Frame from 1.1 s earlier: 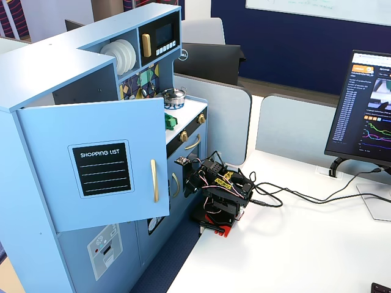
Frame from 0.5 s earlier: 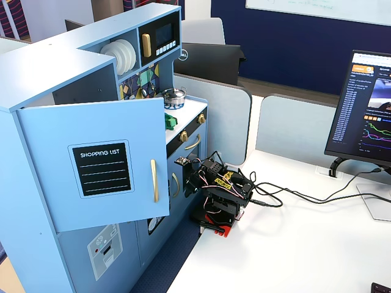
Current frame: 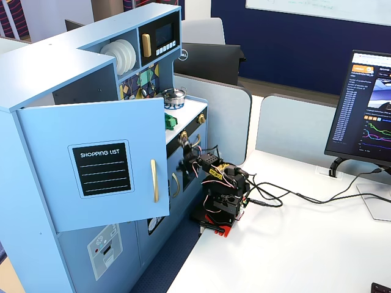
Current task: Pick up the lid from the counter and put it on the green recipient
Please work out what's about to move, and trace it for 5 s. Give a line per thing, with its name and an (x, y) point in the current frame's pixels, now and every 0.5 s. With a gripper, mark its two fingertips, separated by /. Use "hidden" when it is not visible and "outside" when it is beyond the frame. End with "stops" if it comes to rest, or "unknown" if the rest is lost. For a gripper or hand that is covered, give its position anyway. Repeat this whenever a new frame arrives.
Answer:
green lid: (161, 118) (161, 118) (161, 118) (161, 118) (161, 118) (161, 118) (160, 118) (158, 114) (152, 101) hidden hidden
black robot gripper: (178, 169)/(176, 169) (177, 135)/(175, 136) (173, 127)/(166, 131) (172, 121)/(163, 127) (167, 117)/(158, 123) (164, 119)/(155, 125) (161, 120)/(155, 124) (157, 116)/(154, 119) (153, 103)/(150, 106) (151, 107)/(147, 110) (149, 111)/(145, 114)

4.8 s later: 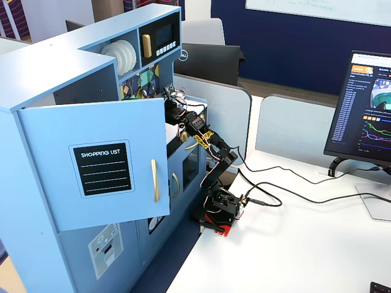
black robot gripper: (150, 109)/(146, 112) (148, 113)/(144, 116) (145, 118)/(142, 121) (147, 117)/(141, 122) (151, 113)/(142, 119) (160, 119)/(151, 125) (173, 143)/(166, 150) (185, 189)/(181, 189) (187, 197)/(185, 197) stops

